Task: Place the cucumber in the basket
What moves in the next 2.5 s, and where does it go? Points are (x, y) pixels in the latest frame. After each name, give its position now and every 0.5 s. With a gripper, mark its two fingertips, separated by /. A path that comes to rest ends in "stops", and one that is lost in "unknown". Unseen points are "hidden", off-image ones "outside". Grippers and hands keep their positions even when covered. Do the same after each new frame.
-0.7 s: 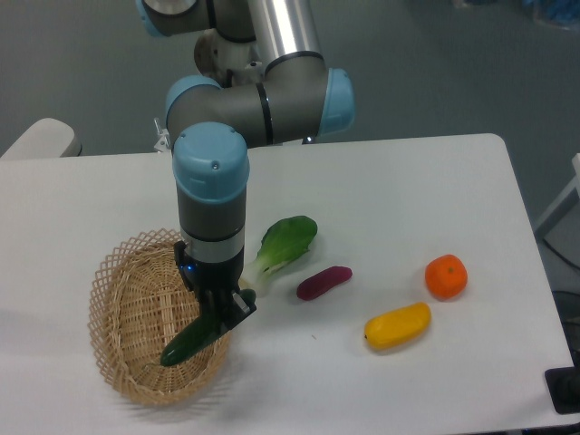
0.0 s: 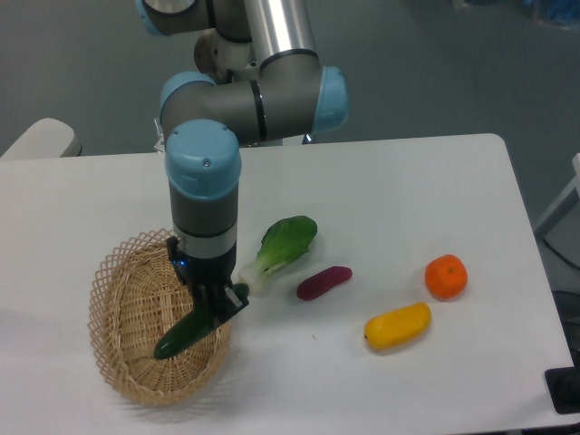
dark green cucumber: (201, 322) (177, 317) (152, 312) (150, 315) (152, 328) (152, 328)
robot gripper: (201, 308)/(216, 322) (174, 303)/(192, 313) (147, 298)/(168, 304) (142, 299)/(165, 304) (139, 301)/(176, 310) (149, 297)/(204, 326)

